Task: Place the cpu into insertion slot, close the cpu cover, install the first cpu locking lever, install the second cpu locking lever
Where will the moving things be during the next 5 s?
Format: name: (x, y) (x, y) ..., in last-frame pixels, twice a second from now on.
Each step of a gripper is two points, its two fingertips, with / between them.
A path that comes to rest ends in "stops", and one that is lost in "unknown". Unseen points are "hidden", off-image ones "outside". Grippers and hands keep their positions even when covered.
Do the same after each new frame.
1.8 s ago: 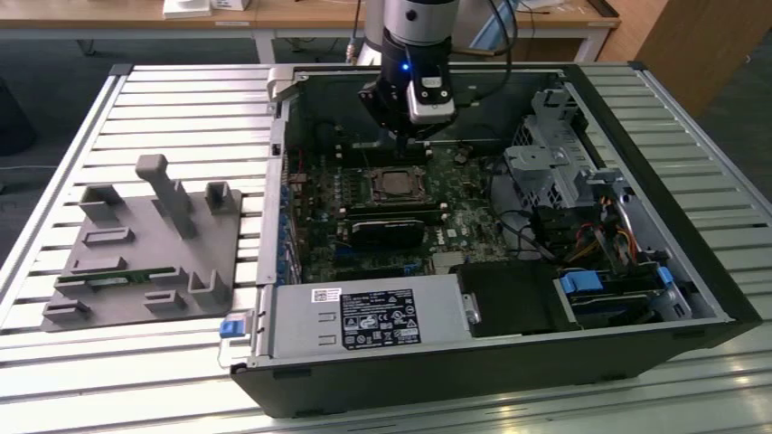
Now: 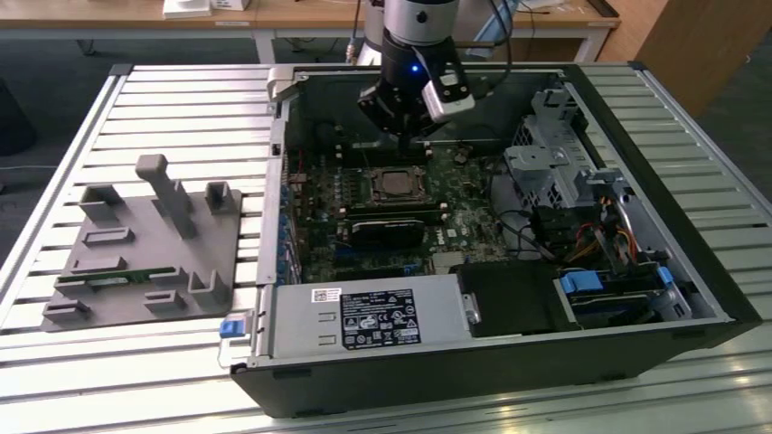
gripper: (402, 162)/(401, 162) (403, 162)/(402, 161) (402, 162)/(401, 162) (402, 162)/(401, 162) (401, 162)/(400, 162) (395, 162)/(394, 162) (389, 162)/(388, 162) (385, 162)/(384, 163) stops

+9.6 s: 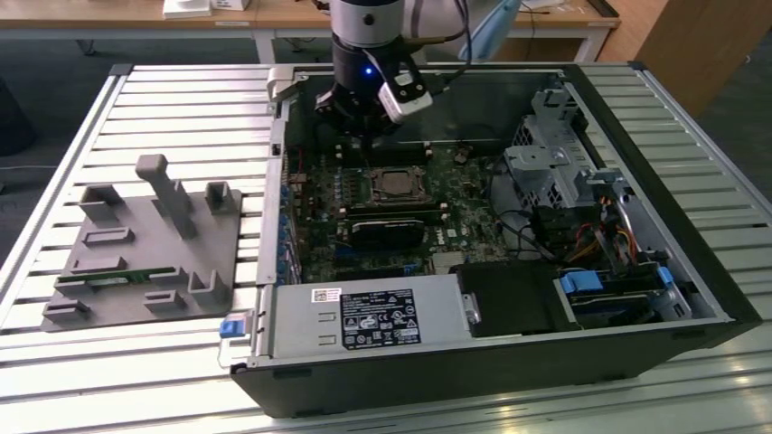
gripper: (367, 163)/(366, 164) (362, 164)/(361, 164) (358, 162)/(357, 162) (355, 161)/(354, 161) (353, 159)/(352, 159) (352, 158)/(351, 158) (352, 156)/(351, 156) stops

